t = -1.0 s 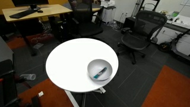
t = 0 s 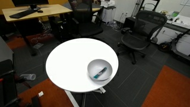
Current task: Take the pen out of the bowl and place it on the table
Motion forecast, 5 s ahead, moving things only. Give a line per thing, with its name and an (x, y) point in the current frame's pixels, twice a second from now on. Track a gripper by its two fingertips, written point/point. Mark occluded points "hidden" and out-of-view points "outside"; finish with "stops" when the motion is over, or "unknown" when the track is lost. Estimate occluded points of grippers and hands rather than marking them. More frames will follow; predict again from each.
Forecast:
gripper: outside (8, 10)/(9, 8) (31, 13)/(32, 11) (54, 23)/(52, 19) (75, 34)/(69, 29) (87, 46)/(80, 40) (97, 54)/(89, 47) (100, 61)/(92, 54) (102, 67)/(94, 58) (103, 71)/(95, 63) (105, 74)/(98, 66)

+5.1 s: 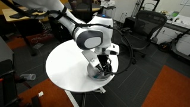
teal marker pen: (100, 73) (100, 73) (100, 73) (99, 68) (97, 61) (87, 57) (75, 56) (71, 63) (69, 68) (70, 69) (71, 69)
gripper: (106, 75)/(98, 67) (106, 76)/(100, 69) (104, 74)/(102, 72) (105, 72)/(103, 71) (105, 61)/(103, 60) (92, 52)/(90, 51) (80, 56)/(79, 54) (75, 63)/(74, 61) (74, 68)/(74, 67) (77, 69)/(75, 63) (76, 63)/(74, 54)

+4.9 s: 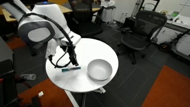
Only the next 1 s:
gripper: (77, 65)/(75, 56) (71, 59)/(70, 49) (71, 55)/(70, 46)

